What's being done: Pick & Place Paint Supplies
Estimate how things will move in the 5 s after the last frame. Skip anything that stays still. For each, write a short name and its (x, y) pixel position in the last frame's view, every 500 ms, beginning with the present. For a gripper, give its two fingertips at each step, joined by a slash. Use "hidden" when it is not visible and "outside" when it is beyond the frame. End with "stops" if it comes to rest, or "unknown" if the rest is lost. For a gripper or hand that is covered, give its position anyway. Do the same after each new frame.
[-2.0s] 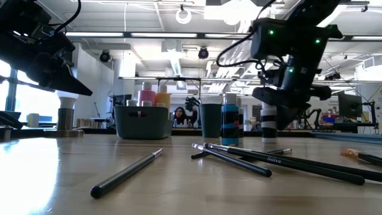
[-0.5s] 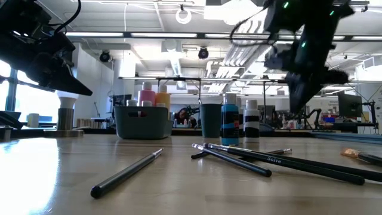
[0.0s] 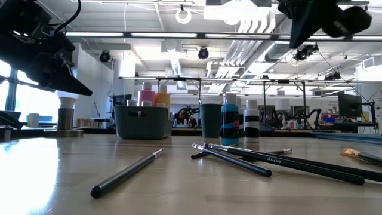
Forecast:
large paintbrush with orange bristles: (372, 159) (372, 159) (372, 159) (372, 159) (372, 159) (373, 158) (374, 157) (367, 152) (351, 135) (329, 124) (309, 117)
robot's left gripper: (91, 95)/(91, 95) (91, 95)/(91, 95) (91, 95)/(91, 95) (91, 95)/(91, 95) (91, 95)/(91, 95) (91, 95)/(91, 95) (91, 95)/(91, 95) (91, 95)/(91, 95) (93, 90)/(93, 90) (101, 55)/(101, 55) (146, 52)/(146, 52)
robot's right gripper: (295, 50)/(295, 50) (337, 77)/(338, 77) (342, 103)/(346, 103) (331, 135)/(351, 138) (332, 150)/(350, 153) (338, 154)/(345, 155) (339, 155)/(339, 155) (322, 140)/(322, 140) (298, 105)/(298, 105) (285, 80)/(285, 80) (280, 75)/(280, 75)

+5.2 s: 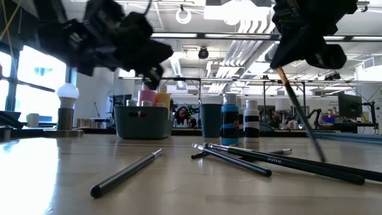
large paintbrush with orange bristles: (301, 114) (252, 85) (236, 70) (236, 70) (237, 70) (237, 70) (226, 63) (211, 55) (196, 46) (184, 52) (181, 54)
robot's left gripper: (175, 52)/(172, 49) (222, 54)/(220, 44) (230, 61)/(228, 46) (236, 50)/(234, 33) (255, 49)/(254, 30) (256, 40)/(254, 24) (255, 33)/(255, 32) (251, 23)/(251, 22) (214, 7)/(214, 6) (195, 30)/(195, 30) (191, 37)/(191, 37)
robot's right gripper: (272, 67)/(272, 67) (244, 36)/(244, 36) (236, 24)/(236, 24) (235, 23)/(235, 23) (235, 23)/(235, 23) (235, 23)/(235, 23) (235, 23)/(235, 23) (232, 2)/(233, 3) outside (257, 23)/(257, 23) (227, 40)/(227, 40)

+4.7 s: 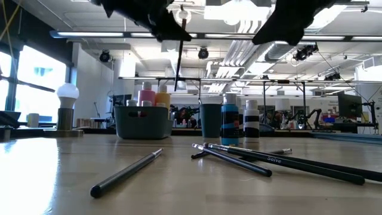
large paintbrush with orange bristles: (180, 55) (183, 53) (190, 61) (194, 62) (197, 63) (197, 63) (198, 64) (201, 65) (204, 67) (207, 73) (210, 85)
robot's left gripper: (191, 40)/(191, 40) (190, 36)/(190, 36) (196, 45)/(196, 45) (202, 47)/(202, 46) (204, 45)/(204, 45) (203, 49)/(203, 49) (203, 48)/(204, 47) (203, 44)/(205, 39) (189, 36)/(191, 31) (184, 41)/(185, 35) (184, 42)/(185, 36)
robot's right gripper: (253, 43)/(253, 43) (216, 41)/(216, 41) (199, 52)/(199, 52) (200, 53)/(203, 55) (193, 51)/(196, 53) (194, 51)/(195, 52) (194, 51)/(195, 51) (194, 50)/(194, 50) (199, 53)/(199, 53) (209, 64)/(210, 64) (207, 82)/(207, 82)

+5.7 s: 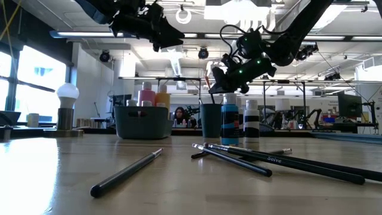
large paintbrush with orange bristles: (213, 102) (208, 114) stops
robot's left gripper: (183, 42)/(185, 36) (183, 42)/(185, 36) (181, 50)/(183, 43) (181, 51)/(183, 45) (172, 48)/(172, 47) (146, 48)/(146, 48) (132, 49)/(132, 49) (130, 48)/(130, 48) (127, 48)/(127, 48) (124, 56)/(124, 56) (124, 55)/(124, 55)
robot's right gripper: (210, 91)/(211, 91) (208, 85)/(213, 86) (223, 48)/(224, 50) (239, 40)/(239, 40) (240, 41)/(240, 41) (237, 45)/(237, 46) (238, 48)/(238, 49) (241, 37)/(241, 37) (244, 33)/(244, 33) (245, 31)/(245, 31) (244, 29)/(244, 29)

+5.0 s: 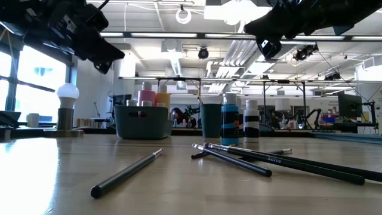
robot's left gripper: (124, 55)/(124, 55) (125, 55)/(125, 55) (125, 58)/(125, 58) (128, 61)/(128, 61) stops
robot's right gripper: (244, 29)/(244, 29) (240, 11)/(240, 11) (220, 27)/(220, 28) (203, 39)/(203, 39) (197, 57)/(197, 58) (193, 67)/(193, 67) (187, 59)/(187, 59) (192, 90)/(192, 90) (202, 112)/(206, 113) (190, 108)/(199, 113) (191, 136)/(200, 139)

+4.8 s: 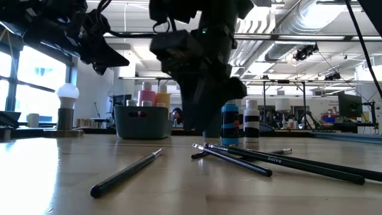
black paintbrush with silver ferrule: (232, 160) (233, 160) (248, 155) (254, 139) (228, 77) (221, 26) (228, 13) (216, 33) (204, 53) (200, 66) (205, 67)
black Salve paintbrush: (285, 162) (285, 162) (325, 157) (357, 152) hidden hidden hidden hidden hidden (381, 150) (381, 150)
long black paintbrush: (303, 162) (303, 162) (343, 156) (375, 150) hidden hidden hidden hidden hidden hidden hidden
short black paintbrush: (266, 155) (266, 155) (270, 155) (274, 155) (273, 155) stops
robot's right gripper: (189, 128)/(198, 131) (192, 146)/(202, 149) (197, 149)/(199, 149) (192, 147)/(193, 147) (169, 72)/(169, 72) outside outside (196, 0)/(196, 0) (186, 30)/(186, 30) (196, 45)/(196, 46) (208, 50)/(208, 50)

